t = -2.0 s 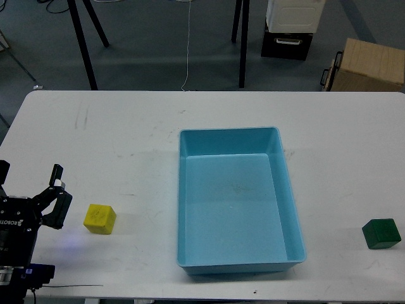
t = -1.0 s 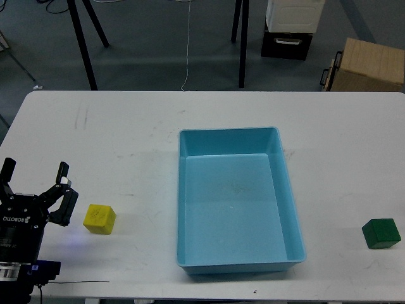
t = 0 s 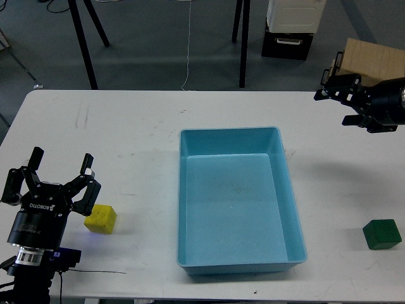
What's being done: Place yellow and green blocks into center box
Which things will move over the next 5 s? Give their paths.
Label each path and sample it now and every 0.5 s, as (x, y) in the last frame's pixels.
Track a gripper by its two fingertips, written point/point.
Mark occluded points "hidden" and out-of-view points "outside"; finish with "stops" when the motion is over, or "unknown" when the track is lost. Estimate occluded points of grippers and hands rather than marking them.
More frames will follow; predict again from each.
green block: (382, 234) (382, 234) (382, 234) (382, 234) (366, 208) (350, 182) (305, 157) (258, 200) (252, 201) (234, 210) (225, 217)
left gripper: (39, 149)/(89, 155) (39, 151)/(89, 158) (40, 153)/(90, 160) (41, 155)/(90, 161) (43, 159)/(91, 165) (44, 163)/(92, 168) (44, 164)/(91, 169) (41, 161)/(88, 166) (42, 161)/(89, 166) (41, 159)/(89, 164) (43, 155)/(91, 161)
right gripper: (316, 97)/(344, 122) (350, 198)/(354, 191) (361, 211)/(364, 206) (366, 226)/(368, 222) (352, 200)/(356, 195) (339, 174)/(345, 168) (295, 149)/(302, 142) (245, 192)/(248, 185) (239, 193)/(242, 186) (224, 198)/(225, 191) (258, 110)/(253, 111)

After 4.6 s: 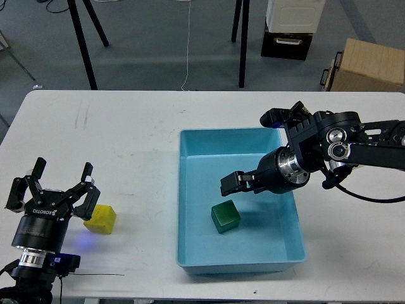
left gripper: (42, 159)/(89, 164) (44, 154)/(91, 159) (45, 149)/(93, 155) (45, 146)/(93, 152) (39, 142)/(87, 147) (20, 136)/(70, 134) (6, 114)/(37, 108) (0, 72)/(14, 81) (14, 18)/(59, 76) (106, 88)/(126, 119) (164, 168)/(167, 175)
right gripper: (222, 191)/(223, 184) (269, 85)/(261, 90) (321, 0)/(305, 11) (380, 0)/(361, 0) outside outside outside outside outside outside outside

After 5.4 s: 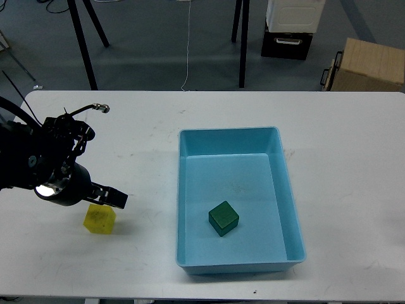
yellow block: (100, 219) (100, 219) (113, 227) (113, 227) (113, 226) (115, 219) (150, 159) (220, 179) (238, 195) (230, 199) (225, 206)
left gripper: (122, 197)/(125, 202) (124, 205)/(128, 210) (122, 205)/(125, 210) (130, 213)/(134, 218) (130, 218)/(134, 224) (124, 212)/(130, 217) (160, 154)/(165, 157) (230, 172)/(236, 176) (247, 188)/(253, 189) (238, 191)/(243, 193) (233, 198)/(238, 200)

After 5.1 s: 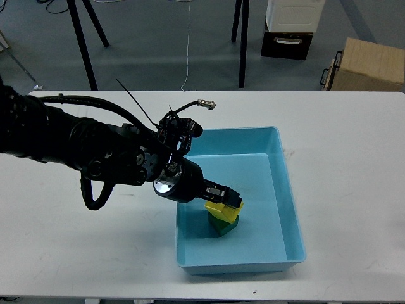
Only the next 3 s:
yellow block: (224, 208) (239, 235) (247, 251) stops
left gripper: (232, 199)/(237, 201) (243, 192)/(247, 197) (268, 88)/(281, 90) outside outside outside (0, 141)/(43, 139)

